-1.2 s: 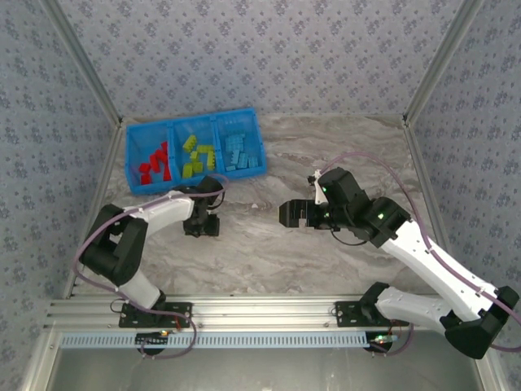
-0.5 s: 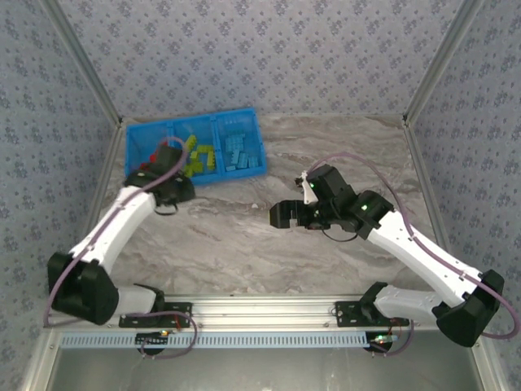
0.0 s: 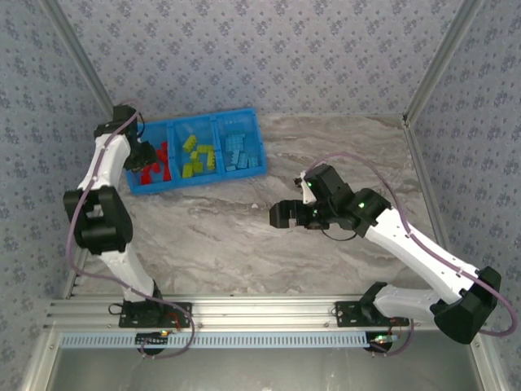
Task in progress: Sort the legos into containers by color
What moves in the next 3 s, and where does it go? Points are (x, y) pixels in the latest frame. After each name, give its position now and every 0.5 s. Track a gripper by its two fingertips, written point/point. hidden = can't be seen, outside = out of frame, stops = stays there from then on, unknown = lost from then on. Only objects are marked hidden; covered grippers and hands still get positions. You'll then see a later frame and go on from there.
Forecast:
robot's left gripper: (143, 167)/(150, 163) (129, 146)/(144, 138) (139, 180)/(164, 171) (144, 222)/(173, 216) (149, 194)/(175, 191) (153, 189)/(180, 188) (152, 189)/(179, 187)
robot's right gripper: (273, 219)/(300, 220) (278, 211)/(306, 213) (308, 201)/(339, 203) (362, 217)/(392, 222) (352, 186)/(381, 188) (347, 187)/(374, 188) (346, 187)/(374, 187)

